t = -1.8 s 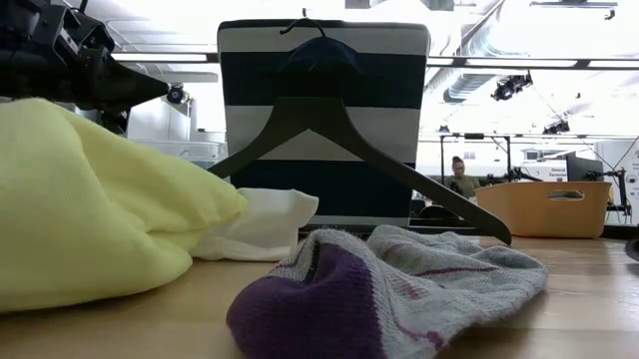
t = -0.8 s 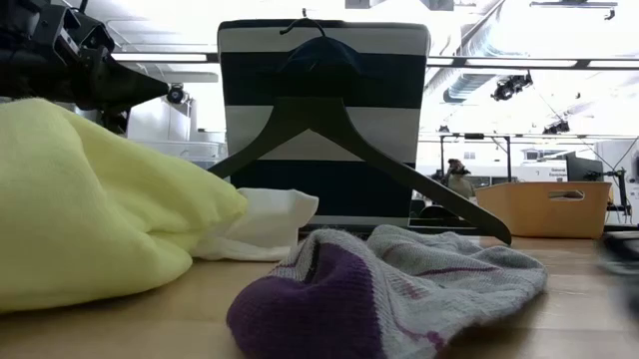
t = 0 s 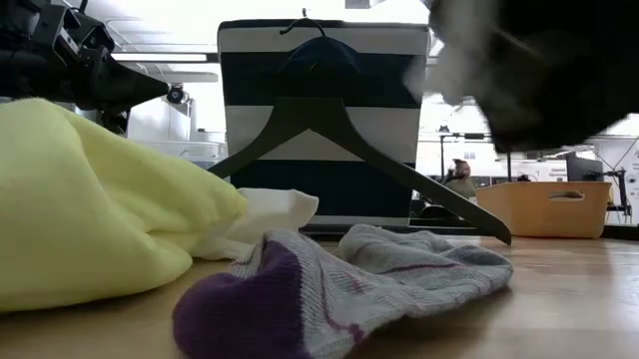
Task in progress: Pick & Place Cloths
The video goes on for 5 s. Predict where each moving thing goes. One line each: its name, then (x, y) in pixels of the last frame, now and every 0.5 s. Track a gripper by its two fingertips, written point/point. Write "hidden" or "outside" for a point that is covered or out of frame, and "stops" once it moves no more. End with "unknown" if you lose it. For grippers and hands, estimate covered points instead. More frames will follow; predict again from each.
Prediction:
dark grey cloth: (489, 45) (467, 5) hidden (424, 4) (419, 6) (409, 7) (399, 8) (381, 6) (384, 4) (377, 3) (319, 3)
robot's left gripper: (162, 91)/(161, 90) (162, 90)/(162, 90) (162, 71)/(161, 70) outside outside outside outside outside outside outside outside

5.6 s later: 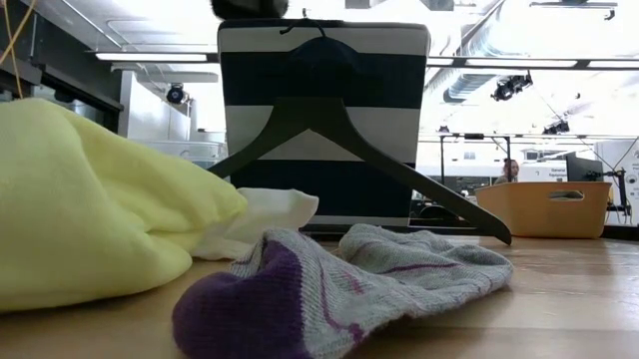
dark grey cloth: (250, 4) (187, 27) (167, 86) (174, 125) (176, 135) (177, 145) (173, 157) (166, 170) hidden hidden hidden
robot's left gripper: outside outside (172, 56)/(173, 56) (187, 96)/(188, 96) (193, 114)/(192, 115) (185, 121)/(184, 121) (172, 130)/(173, 130) (167, 149)/(168, 149) (165, 152)/(171, 152) (164, 145)/(180, 145) (173, 115)/(181, 113)

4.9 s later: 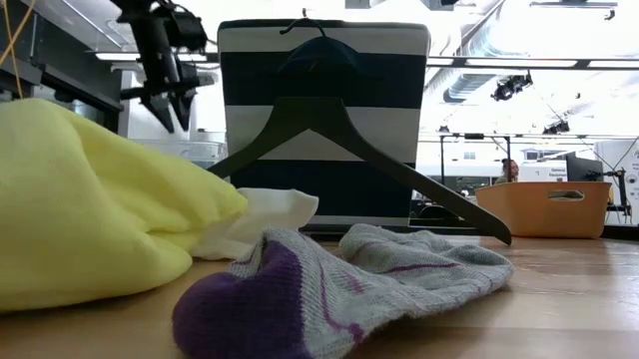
grey and purple sock: (337, 289) (337, 289) (337, 289) (337, 289) (337, 289) (337, 289) (337, 289) (337, 289) (316, 291) (329, 282) (357, 183)
robot's left gripper: (172, 123)/(184, 122) (181, 75)/(182, 74) (188, 43)/(188, 43) (178, 18)/(178, 18) (169, 10)/(169, 10) (158, 5)/(158, 5) (157, 5)/(157, 5) (154, 9)/(154, 9) (155, 9)/(155, 9) (155, 9)/(155, 9) outside
robot's right gripper: outside outside outside outside outside/(409, 1) (449, 103)/(411, 137) (423, 237)/(392, 234) (415, 250)/(386, 241) (415, 286)/(388, 272) (401, 274)/(399, 274) (403, 140)/(403, 141)

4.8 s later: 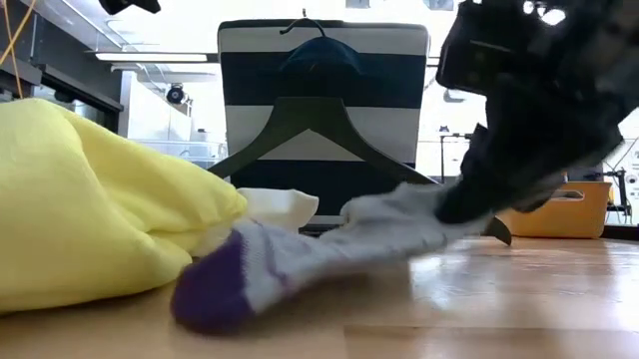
grey and purple sock: (329, 253) (389, 102) (433, 43) (463, 64) (498, 92) (548, 152) (558, 178) (557, 196) (549, 204) hidden hidden
robot's left gripper: (156, 9)/(156, 9) outside outside outside stops
robot's right gripper: (399, 225)/(399, 226) (404, 33)/(405, 34) outside (488, 11)/(488, 11) (488, 82)/(488, 82) (526, 129)/(526, 129) (544, 159)/(544, 159) (543, 189)/(543, 189) (526, 210)/(526, 210) (530, 228)/(530, 228) (501, 232)/(501, 232)

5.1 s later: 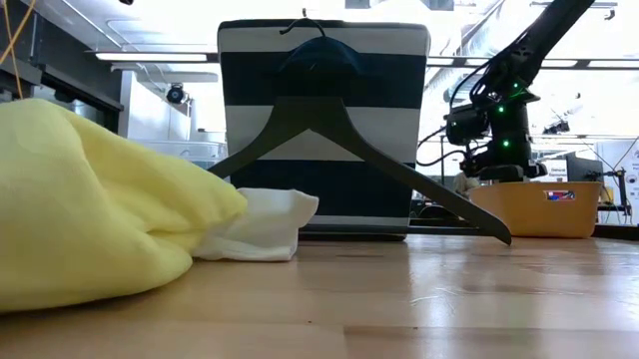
robot's left gripper: outside outside outside outside outside outside outside outside outside outside (101, 21)/outside
robot's right gripper: (501, 232)/(501, 232) (499, 229)/(506, 226) (490, 198)/(507, 197) (489, 165)/(513, 174) (489, 124)/(510, 141) (478, 69)/(491, 97) outside/(445, 18) outside/(420, 13) outside/(420, 5) outside/(450, 6) outside/(451, 5)

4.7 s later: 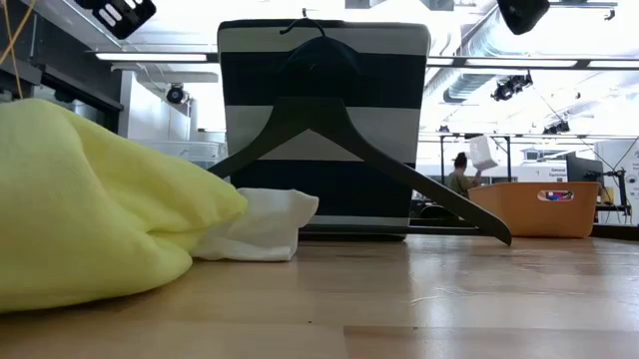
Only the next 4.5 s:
yellow cloth: (98, 207) (98, 207) (98, 207) (96, 206) (91, 203) (96, 204) (99, 168) (110, 110) (195, 22) hidden
robot's left gripper: outside (80, 37)/outside (25, 118)/outside (40, 179)/outside (25, 209)/outside outside (58, 62)/(56, 62) outside outside outside

